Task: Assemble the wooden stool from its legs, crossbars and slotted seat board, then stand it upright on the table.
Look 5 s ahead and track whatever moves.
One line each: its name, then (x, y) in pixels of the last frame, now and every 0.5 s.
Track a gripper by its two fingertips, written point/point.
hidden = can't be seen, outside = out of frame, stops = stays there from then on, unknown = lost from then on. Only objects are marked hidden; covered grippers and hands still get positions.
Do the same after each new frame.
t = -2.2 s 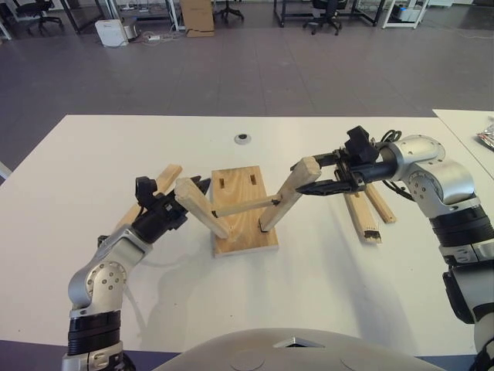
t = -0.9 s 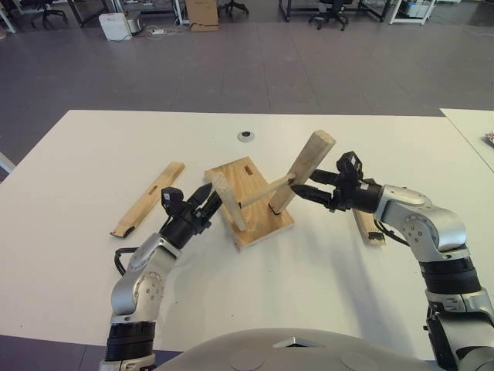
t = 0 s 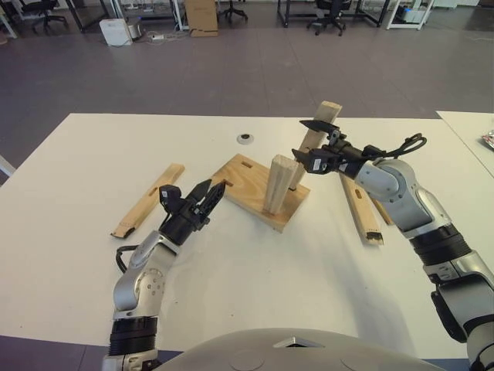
slotted wooden seat board: (259, 192) (260, 190) (251, 198) (258, 199) (263, 200) (260, 202) (257, 203) (249, 213) (239, 225) (232, 237) (231, 245)
wooden stool leg: (279, 184) (281, 184) (244, 198) (237, 196) (231, 195) (226, 195) (220, 195) (222, 212) (225, 232) (233, 250) (262, 256)
wooden stool leg: (313, 146) (316, 144) (305, 162) (312, 174) (316, 185) (311, 187) (306, 190) (300, 192) (294, 193) (289, 194) (285, 192)
short wooden crossbar: (295, 168) (296, 166) (275, 184) (274, 191) (272, 197) (267, 198) (262, 200) (260, 208) (259, 218) (260, 227) (270, 225)
left gripper: (211, 179)/(225, 182) (215, 169)/(231, 172) (220, 206)/(232, 212) (220, 197)/(232, 207) (213, 189)/(227, 200) (181, 181)/(202, 186) (150, 173)/(178, 172) (159, 138)/(187, 143) (179, 96)/(204, 110) (207, 97)/(228, 121) (258, 233)/(270, 265)
right gripper: (292, 150)/(299, 121) (333, 39)/(369, 6) (299, 129)/(314, 106) (299, 176)/(312, 155) (304, 209)/(317, 191) (328, 185)/(354, 174) (352, 160)/(390, 156) (345, 125)/(381, 120) (330, 86)/(362, 80) (310, 68)/(338, 59) (280, 107)/(306, 98)

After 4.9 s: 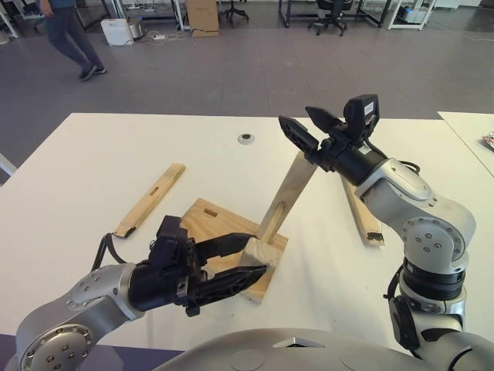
slotted wooden seat board: (232, 247) (228, 238) (228, 238) (231, 237) (245, 241) (260, 245) (273, 248) stops
wooden stool leg: (258, 260) (279, 240) (279, 240) (285, 235) (293, 214) (300, 189) (306, 169) stops
wooden stool leg: (286, 196) (279, 176) (279, 176) (280, 174) (266, 173) (248, 173) (234, 172) stops
short wooden crossbar: (269, 230) (274, 207) (274, 207) (278, 204) (276, 195) (272, 186) (269, 178) stops
short wooden crossbar: (382, 202) (382, 202) (382, 202) (382, 202) (382, 202) (382, 202) (382, 202) (382, 202) (382, 202) (381, 187) (337, 108)
left gripper: (255, 236)/(267, 268) (269, 224)/(281, 253) (180, 210)/(194, 227) (170, 208)/(181, 226) (192, 215)/(200, 236) (216, 223)/(221, 246) (227, 223)/(231, 246) (182, 188)/(197, 201) (137, 152)/(163, 156) (139, 152)/(153, 149) (164, 86)/(173, 85)
right gripper: (279, 117)/(306, 107) (280, 67)/(308, 59) (301, 185)/(317, 171) (295, 239)/(314, 209) (294, 234)/(314, 206) (295, 222)/(315, 200) (303, 211)/(323, 195) (337, 208)/(357, 199) (371, 206)/(391, 202) (376, 192)/(389, 190) (333, 124)/(348, 116)

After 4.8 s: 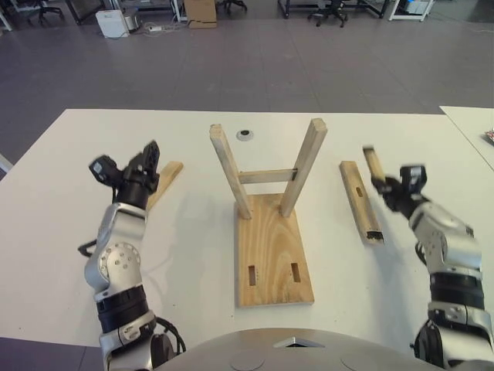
wooden stool leg: (149, 199) (149, 199) (149, 199) (149, 199) (149, 199) (149, 199) (147, 199) (147, 199) (145, 202) (157, 217) (158, 219)
short wooden crossbar: (377, 171) (276, 14) (235, 43) (187, 85) (139, 126) (143, 165) (142, 170) (141, 169) (138, 175) (150, 191) (149, 192)
left gripper: (150, 144)/(155, 141) (185, 0)/(199, 0) (211, 0)/(230, 0) (171, 51)/(187, 54) (131, 103)/(144, 108) (139, 143)/(148, 147) (140, 151)/(149, 155) (140, 149)/(149, 153) (134, 156)/(144, 161) (145, 173)/(155, 176) (151, 199)/(166, 202)
right gripper: (372, 179)/(385, 176) (275, 41)/(293, 26) (237, 67)/(253, 44) (315, 34)/(341, 22) (394, 0)/(428, 0) (404, 0)/(437, 0) (401, 0)/(433, 0) (399, 2)/(429, 0) (398, 4)/(427, 0) (401, 9)/(430, 5) (398, 17)/(425, 13)

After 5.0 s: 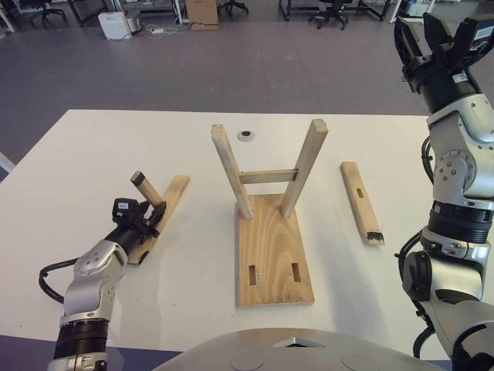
wooden stool leg: (158, 219) (162, 207) (165, 196) (181, 163) (243, 46) (292, 79) (300, 87) (328, 195) (312, 217) (311, 231) (314, 232)
short wooden crossbar: (149, 192) (151, 180) (154, 169) (165, 133) (208, 0) (235, 31) (230, 51) (264, 208) (257, 226) (257, 242) (262, 244)
left gripper: (151, 199)/(166, 202) (152, 198)/(167, 203) (154, 198)/(168, 204) (164, 177)/(179, 185) (212, 75)/(230, 88) (239, 113)/(257, 131) (248, 138)/(257, 157) (188, 243)/(195, 248) (183, 233)/(190, 239) stops
right gripper: (398, 17)/(425, 13) (397, 31)/(423, 28) (397, 45)/(422, 44) (389, 46)/(405, 46) (351, 0)/(326, 0) (347, 0)/(324, 0) (327, 4)/(317, 12) (315, 178)/(310, 151) (296, 206)/(293, 180) (296, 226)/(292, 199) (302, 228)/(296, 202)

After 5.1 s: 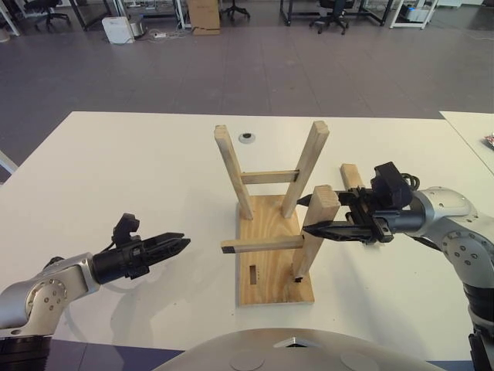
wooden stool leg: (315, 232) (323, 242) (323, 245) (324, 249) (324, 250) (324, 250) (324, 250) (326, 252) stops
wooden stool leg: (362, 202) (362, 202) (361, 203) (360, 203) (360, 203) (360, 203) (363, 202) (367, 69) (319, 59) (268, 72) (239, 57)
short wooden crossbar: (262, 244) (266, 254) (267, 255) (267, 256) stops
left gripper: (184, 234)/(191, 240) (188, 240)/(194, 245) (191, 243)/(198, 249) (195, 247)/(202, 252) (201, 251)/(209, 256) (205, 254)/(214, 257) (205, 250)/(215, 254) (174, 131)/(186, 138) (191, 54)/(208, 57) (212, 0)/(233, 0) (176, 0)/(197, 0)
right gripper: (303, 228)/(296, 202) (312, 253)/(306, 221) (314, 256)/(308, 225) (317, 259)/(311, 228) (330, 288)/(327, 264) (347, 183)/(371, 168) (354, 209)/(374, 205) (364, 95)/(386, 89) (325, 90)/(340, 75) (284, 103)/(291, 80) (301, 102)/(302, 85)

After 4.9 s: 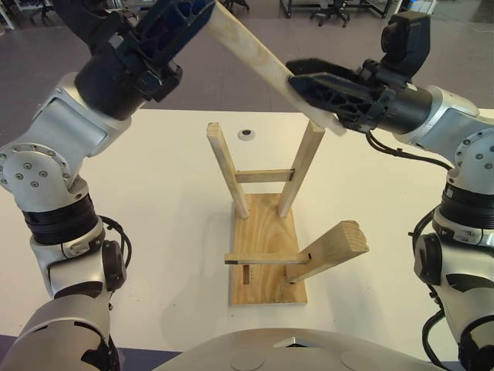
slotted wooden seat board: (266, 247) (266, 247) (265, 244) (259, 227) (253, 207) (253, 204) (254, 202) (257, 200) (261, 200) stops
wooden stool leg: (301, 168) (303, 167) (298, 165) (284, 152) (267, 133) (265, 132) (262, 129) (266, 128) (271, 128) stops
wooden stool leg: (228, 171) (228, 171) (227, 169) (218, 157) (209, 143) (207, 142) (206, 142) (209, 140) (214, 139) stops
short wooden crossbar: (264, 177) (266, 175) (262, 175) (252, 161) (239, 144) (237, 143) (235, 140) (239, 139) (243, 139) stops
wooden stool leg: (326, 252) (330, 255) (322, 245) (308, 218) (298, 185) (298, 180) (300, 174) (303, 174) (307, 175) (310, 175) (309, 178)
wooden stool leg: (261, 57) (151, 56) (113, 76) (110, 97) (154, 172) (183, 188) (205, 194) (216, 194) (224, 191) (232, 189) (230, 192)
short wooden crossbar: (268, 259) (269, 261) (266, 252) (259, 228) (255, 199) (256, 195) (260, 191) (264, 190) (267, 189) stops
left gripper: (201, 0)/(222, 0) (76, 0)/(94, 0) (56, 10)/(73, 13) (82, 58)/(98, 64) (152, 145)/(161, 158) (182, 162)/(189, 178) (203, 170)/(210, 186) (216, 170)/(223, 186) (227, 168)/(234, 185) (238, 167)/(245, 184) (229, 188)/(241, 206)
right gripper: (288, 80)/(286, 64) (351, 186)/(369, 170) (330, 318)/(326, 281) (290, 275)/(301, 248) (289, 241)/(306, 222) (290, 236)/(308, 218) (291, 232)/(307, 213) (293, 227)/(308, 208) (296, 221)/(310, 202) (299, 216)/(312, 196) (301, 194)/(315, 172)

